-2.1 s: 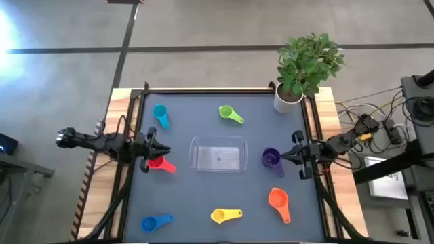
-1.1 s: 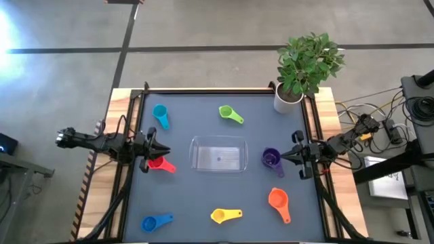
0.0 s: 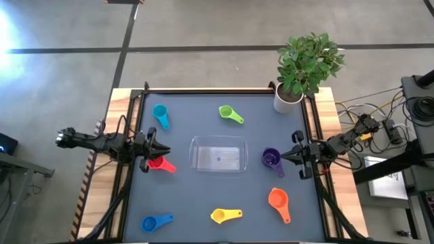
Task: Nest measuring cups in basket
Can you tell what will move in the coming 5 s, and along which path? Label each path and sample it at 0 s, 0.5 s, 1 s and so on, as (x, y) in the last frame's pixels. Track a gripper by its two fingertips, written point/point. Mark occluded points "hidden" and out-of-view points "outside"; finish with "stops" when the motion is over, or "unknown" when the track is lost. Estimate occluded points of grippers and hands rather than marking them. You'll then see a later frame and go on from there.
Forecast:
robot's right gripper: (278, 158)/(278, 158) (278, 158)/(278, 158) (278, 158)/(278, 158) (278, 158)/(278, 158) (278, 158)/(278, 158) (278, 158)/(278, 158) (280, 156)/(280, 156) (278, 152)/(278, 152) (275, 164)/(275, 164) (281, 182)/(281, 182) (282, 187)/(282, 187)

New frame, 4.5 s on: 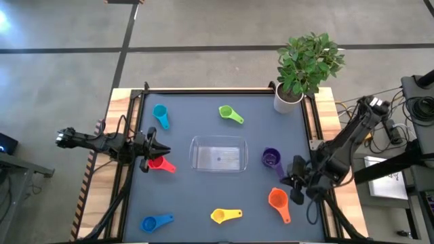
orange measuring cup: (279, 203) (279, 203) (279, 203) (280, 203) (281, 199) (279, 182) (275, 159) stops
robot's right gripper: (281, 182)/(281, 182) (282, 187)/(282, 187) (283, 193)/(283, 191) (282, 195)/(283, 189) (284, 194)/(284, 194) (280, 156)/(280, 156) (280, 148)/(280, 148) (280, 147)/(280, 147) (279, 150)/(279, 150) (276, 150)/(277, 149) (270, 146)/(273, 143)

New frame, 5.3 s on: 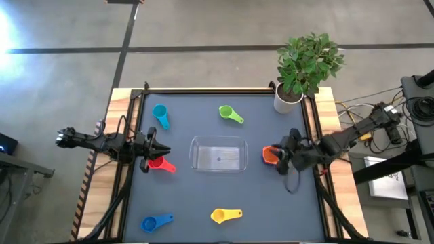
red measuring cup: (159, 162) (159, 162) (159, 162) (159, 162) (159, 162) (159, 162) (159, 162) (159, 162) (159, 163) (163, 160) (167, 151)
robot's left gripper: (170, 150)/(170, 152) (170, 150)/(170, 152) (170, 149)/(170, 151) (165, 140)/(164, 141) (162, 125)/(162, 126) (160, 146)/(162, 148) (151, 149)/(159, 155) (149, 150)/(156, 156) (151, 148)/(157, 155) (156, 151)/(157, 153) (158, 144)/(158, 144)
robot's right gripper: (269, 150)/(271, 147) (266, 168)/(266, 166) stops

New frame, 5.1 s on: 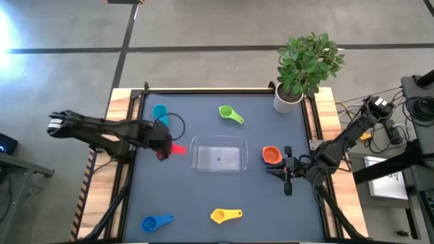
red measuring cup: (168, 149) (189, 138) (202, 141) (210, 143) (215, 145) (220, 147) (220, 148) (220, 147) (225, 144) (254, 148) (264, 152)
robot's left gripper: (160, 140)/(160, 140) (181, 128)/(181, 128) (194, 132)/(194, 132) (205, 135)/(205, 135) (210, 137)/(210, 137) (210, 138)/(210, 138) (210, 138)/(210, 138) (210, 138)/(210, 138) (203, 132)/(205, 138) (195, 122)/(199, 128) (189, 125)/(192, 130)
robot's right gripper: (266, 171)/(266, 169) (265, 161)/(266, 158) (258, 156)/(259, 152) (242, 156)/(247, 144) (225, 158)/(231, 144) (221, 155)/(226, 143) (224, 154)/(227, 147) (225, 153)/(227, 148) (234, 149)/(237, 144) (262, 155)/(264, 150) (271, 158)/(273, 154)

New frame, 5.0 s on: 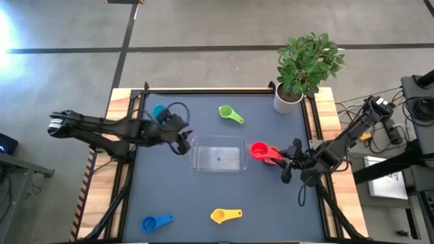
red measuring cup: (264, 152) (270, 150) (273, 151) stops
robot's left gripper: (189, 125)/(192, 130) (182, 127)/(185, 132) (183, 128)/(186, 132) (184, 128)/(186, 133) (185, 128)/(188, 133) (185, 129)/(188, 133) (185, 129)/(188, 133) (185, 129)/(188, 133) (182, 125)/(186, 128) (168, 113)/(173, 115) (161, 115)/(169, 117)
robot's right gripper: (271, 158)/(273, 154) (278, 156)/(280, 152) (280, 158)/(283, 154) (284, 159)/(287, 155) (281, 167)/(285, 159) (287, 156)/(293, 150) (290, 158)/(293, 154) (285, 164)/(288, 160) (280, 162)/(283, 158) (279, 157)/(281, 154) (279, 157)/(281, 154)

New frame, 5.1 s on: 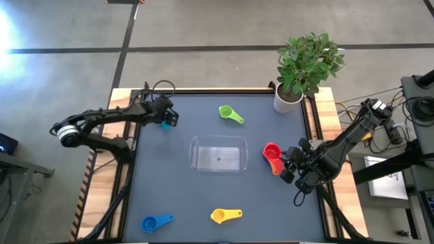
teal measuring cup: (161, 115) (162, 115) (172, 106) (184, 102) (211, 110) (245, 116) (259, 121) stops
robot's left gripper: (161, 115)/(170, 117) (165, 116)/(169, 117) (176, 108)/(176, 108) (188, 102)/(188, 102) (219, 112)/(219, 112) (254, 119)/(254, 119) (265, 125)/(265, 125) (265, 125)/(265, 125) (265, 125)/(265, 125) (264, 126)/(265, 128) (258, 123)/(262, 130)
robot's right gripper: (279, 157)/(281, 154) (279, 157)/(281, 154) (277, 156)/(279, 152) (269, 152)/(271, 149) (265, 157)/(268, 150) (264, 152)/(271, 143) (262, 143)/(270, 136) (259, 139)/(265, 133) (260, 137)/(260, 137) (259, 138)/(260, 138) (266, 145)/(266, 145)

